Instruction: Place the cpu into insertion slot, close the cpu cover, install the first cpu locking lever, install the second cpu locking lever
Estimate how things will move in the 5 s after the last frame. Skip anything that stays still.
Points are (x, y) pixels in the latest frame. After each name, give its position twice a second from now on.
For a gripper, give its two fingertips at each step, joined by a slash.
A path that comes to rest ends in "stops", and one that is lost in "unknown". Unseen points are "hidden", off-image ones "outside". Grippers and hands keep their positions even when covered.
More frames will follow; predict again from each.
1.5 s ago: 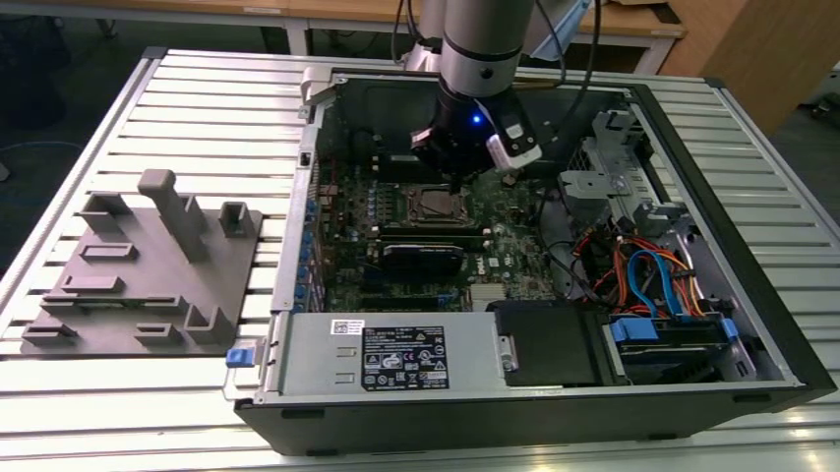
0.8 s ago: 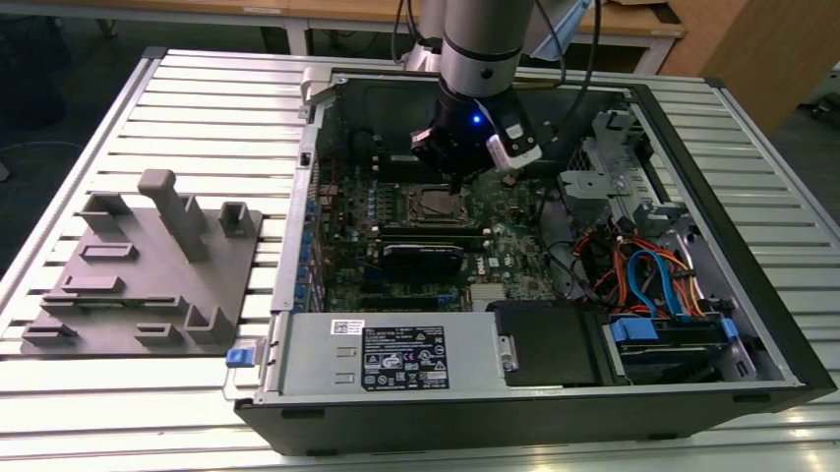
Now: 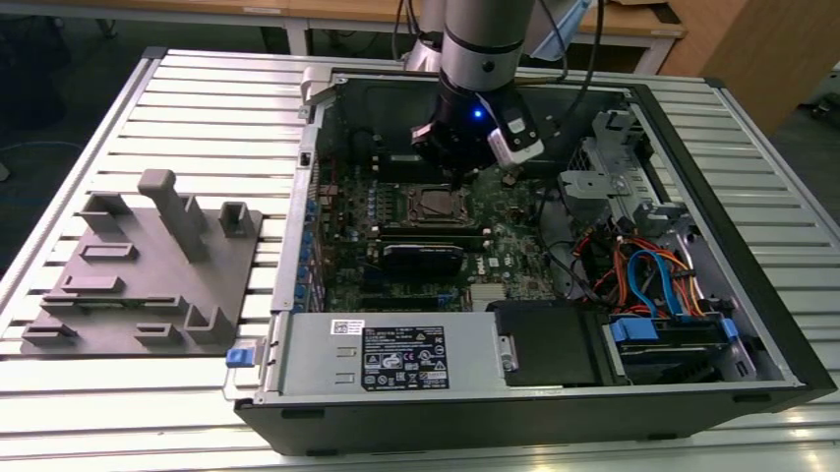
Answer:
gripper: (453, 194)/(453, 194) (453, 195)/(453, 195) (454, 199)/(453, 199) (454, 199)/(453, 199) (454, 199)/(453, 199) (454, 202)/(454, 202) (455, 206)/(454, 206) (454, 209)/(453, 209) (453, 213)/(453, 213) (450, 214)/(449, 214) (442, 215)/(441, 215)

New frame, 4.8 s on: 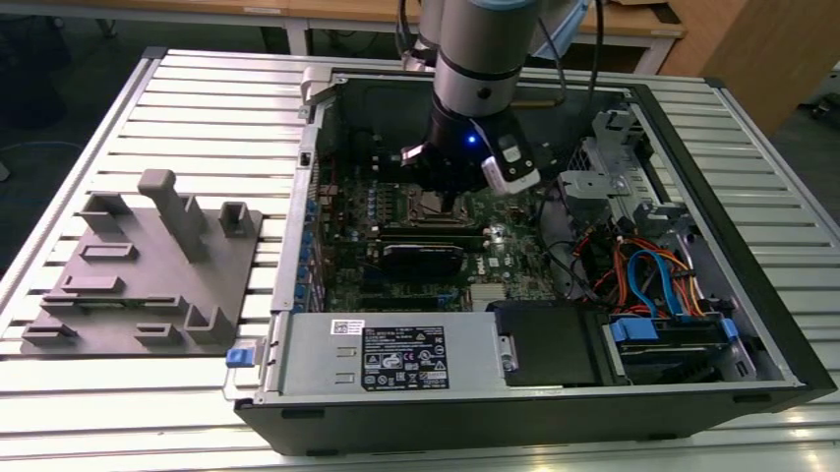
gripper: (444, 215)/(444, 215) (438, 216)/(437, 216) (431, 219)/(430, 219) (426, 221)/(426, 221) (421, 222)/(420, 222) stops

